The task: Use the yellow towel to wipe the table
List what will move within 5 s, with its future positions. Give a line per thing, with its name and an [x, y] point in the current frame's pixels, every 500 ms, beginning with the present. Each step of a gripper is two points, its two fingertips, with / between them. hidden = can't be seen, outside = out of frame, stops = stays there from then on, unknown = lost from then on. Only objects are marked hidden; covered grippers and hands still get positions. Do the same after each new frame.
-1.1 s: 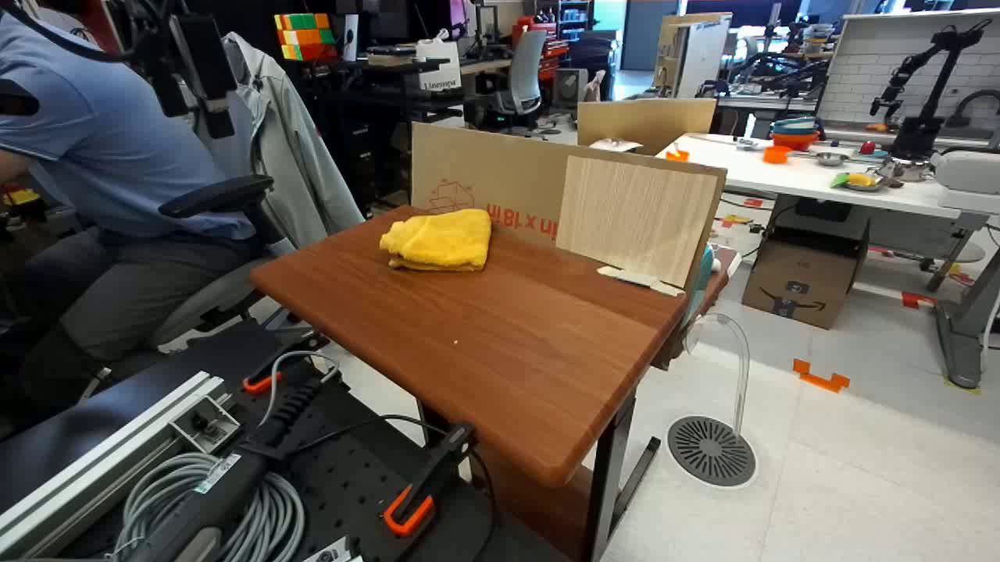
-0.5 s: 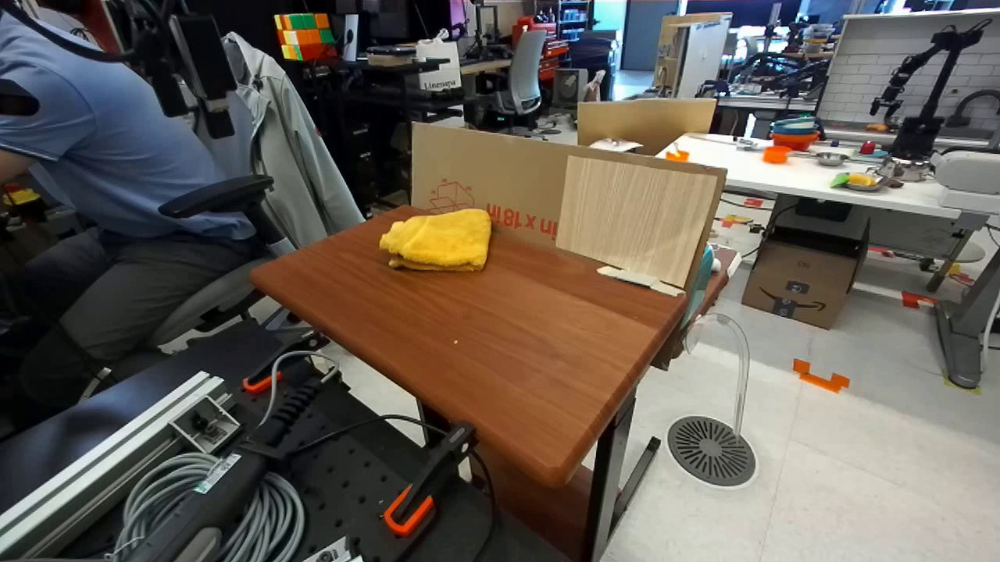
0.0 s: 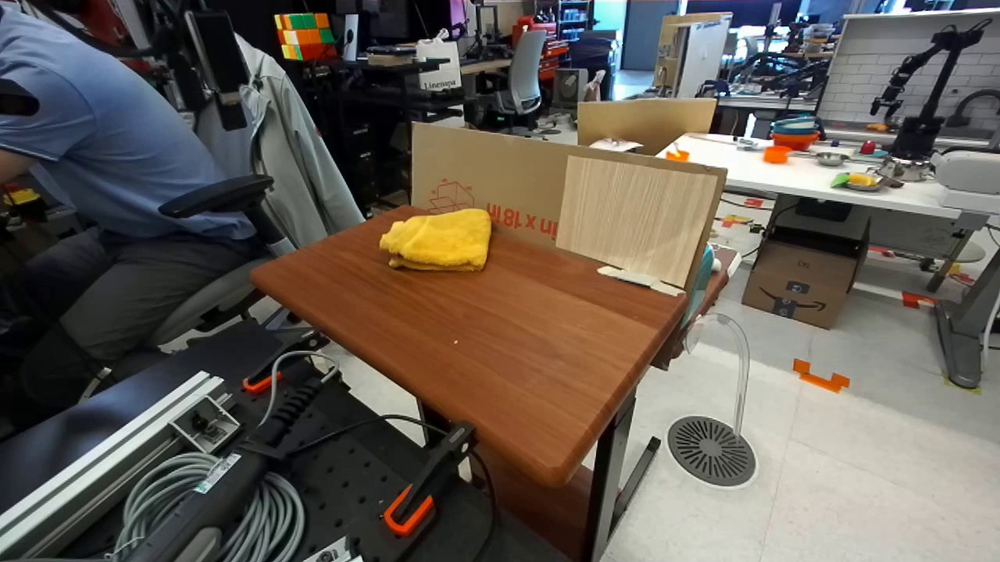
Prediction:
yellow towel: [439, 240] [439, 240] [439, 240] [439, 240] [439, 240] [439, 240] [440, 242] [462, 260] [483, 293] [518, 321] [481, 310]
gripper: [236, 125]/[200, 106] [335, 138]/[320, 124] [394, 177]/[392, 162] [437, 211]/[443, 195] [443, 236]/[450, 221] [436, 239]/[443, 222] [432, 260]/[440, 241] [451, 286]/[463, 266] [463, 317]/[485, 295] [487, 343]/[520, 318] [484, 354]/[512, 325]

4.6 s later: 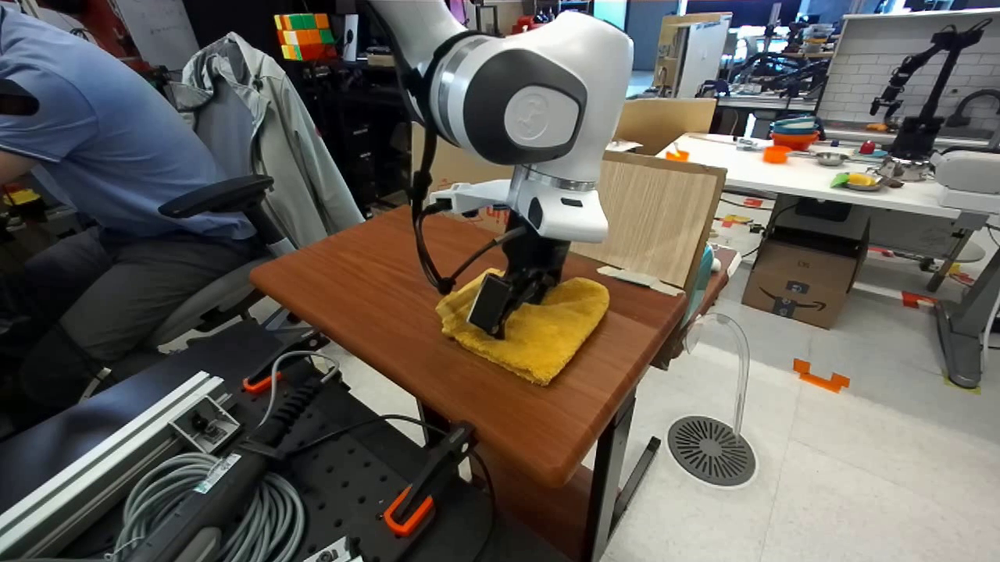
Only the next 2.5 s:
yellow towel: [525, 326] [470, 306] [416, 285] [373, 265] [379, 247] [381, 240]
gripper: [492, 350]/[526, 323] [476, 350]/[500, 321] [414, 314]/[426, 290] [360, 292]/[364, 274] [367, 266]/[372, 248] [378, 259]/[383, 241]

